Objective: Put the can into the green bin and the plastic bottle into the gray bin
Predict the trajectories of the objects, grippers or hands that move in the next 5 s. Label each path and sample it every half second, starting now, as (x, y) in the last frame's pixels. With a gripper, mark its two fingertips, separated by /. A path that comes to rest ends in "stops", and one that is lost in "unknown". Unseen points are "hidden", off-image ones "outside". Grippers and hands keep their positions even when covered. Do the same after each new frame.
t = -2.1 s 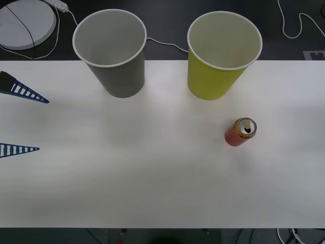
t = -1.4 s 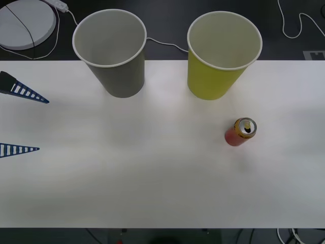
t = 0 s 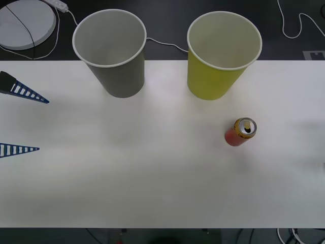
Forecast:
red and gold soda can: (241, 132) (241, 132) (241, 132) (241, 132) (241, 132) (241, 132) (241, 132) (240, 132) (240, 132) (247, 134) (260, 134)
robot's right gripper: (324, 165)/outside (305, 165)/(316, 132) (280, 163)/(293, 134) (261, 161)/(275, 134) (243, 157)/(258, 132) (232, 150)/(249, 127) (224, 144)/(241, 122) (221, 139)/(236, 121) (226, 132)/(230, 127) (234, 134)/(238, 128) (246, 140)/(249, 133)

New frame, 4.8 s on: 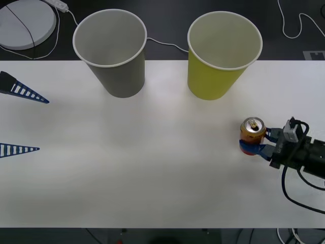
red and gold soda can: (252, 136) (271, 130) (298, 113) (312, 85) (306, 57) (283, 34) (257, 21) (238, 25) (226, 40) (215, 55) (209, 63)
robot's right gripper: (240, 138)/(243, 132) (257, 137)/(260, 130) (283, 121)/(286, 115) (301, 93)/(306, 87) (295, 69)/(300, 62) (268, 46)/(273, 40) (246, 30)/(251, 23) (229, 29)/(234, 23) (219, 39)/(238, 13) (240, 41)/(251, 16) (273, 58)/(273, 26)

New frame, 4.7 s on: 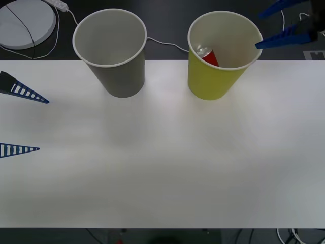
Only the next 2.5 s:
robot's right gripper: (258, 45)/(262, 17) (280, 72)/(278, 36) (278, 115)/(278, 74) (293, 141)/(290, 97) (306, 154)/(297, 109) (306, 157)/(296, 111)

